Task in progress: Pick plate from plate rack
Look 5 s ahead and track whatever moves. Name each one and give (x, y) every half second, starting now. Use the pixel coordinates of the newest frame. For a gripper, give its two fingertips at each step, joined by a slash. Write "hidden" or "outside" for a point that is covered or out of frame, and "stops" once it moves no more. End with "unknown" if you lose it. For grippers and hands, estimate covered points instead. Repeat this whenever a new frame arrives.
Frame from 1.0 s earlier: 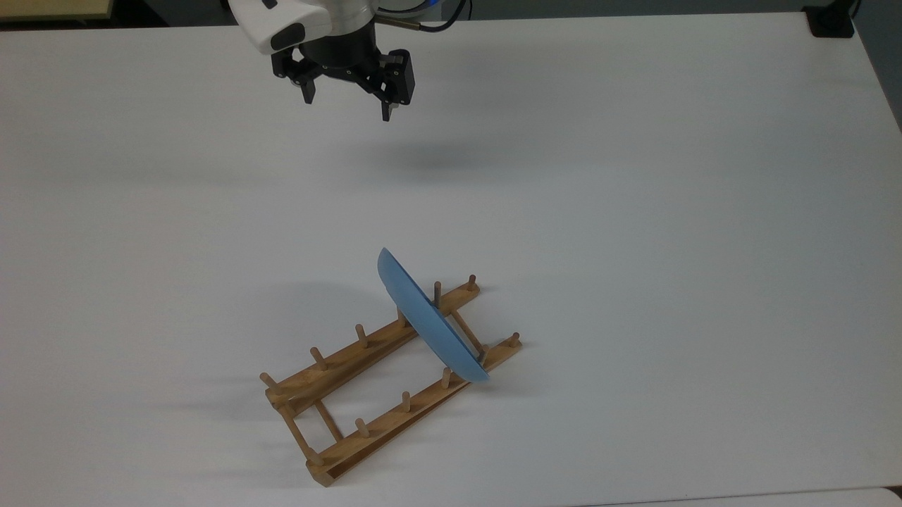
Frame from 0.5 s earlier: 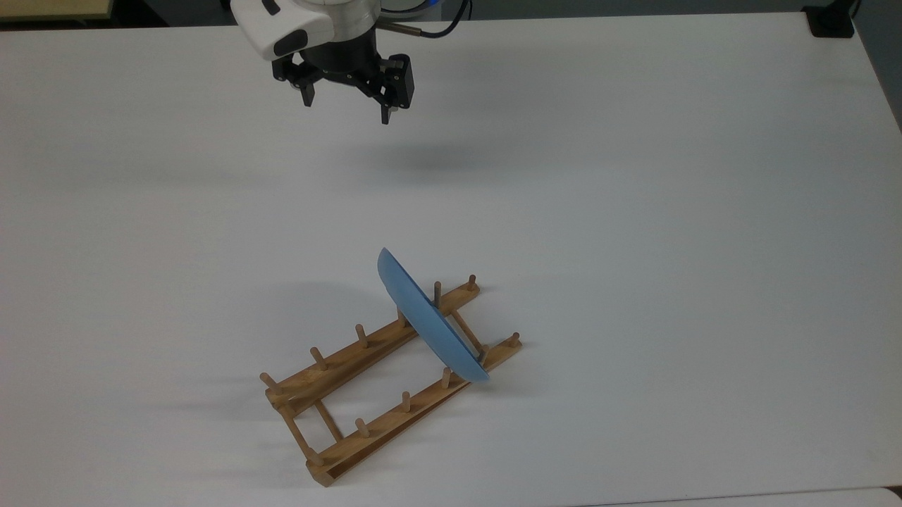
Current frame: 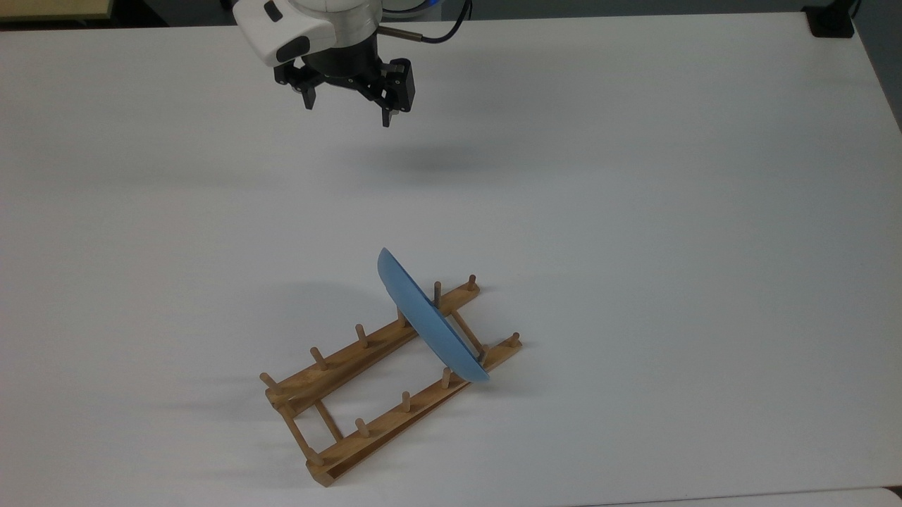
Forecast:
blue plate: (431, 317) (431, 317) (431, 317) (431, 317) (431, 317) (430, 317) (429, 317) (430, 325) (428, 327) (421, 278) (427, 203)
wooden plate rack: (392, 379) (392, 379) (392, 379) (392, 379) (392, 379) (392, 379) (392, 379) (391, 389) (389, 394) stops
gripper: (314, 103)/(385, 120) (315, 104)/(385, 120) (306, 111)/(378, 128) (293, 124)/(372, 143) (321, 208)/(384, 223) (361, 255)/(413, 268) (374, 274)/(406, 282) (385, 287)/(391, 289) (379, 286)/(385, 287) (351, 222)/(358, 224) (349, 182)/(355, 182)

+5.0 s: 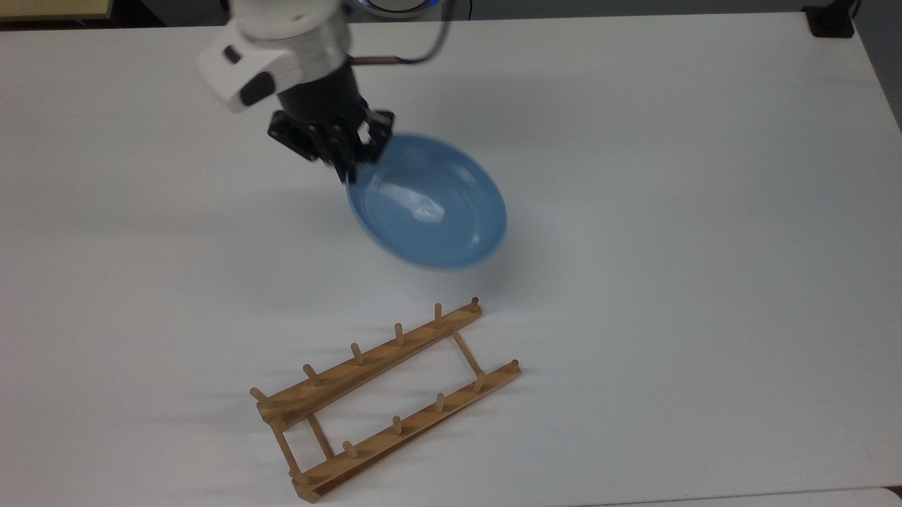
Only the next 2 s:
blue plate: (427, 201) (381, 165) (357, 189) (339, 190) (334, 190)
gripper: (349, 179)/(354, 179) (308, 152)/(313, 152) (293, 190)/(298, 189) (250, 188)/(281, 183) (263, 121)/(334, 120)

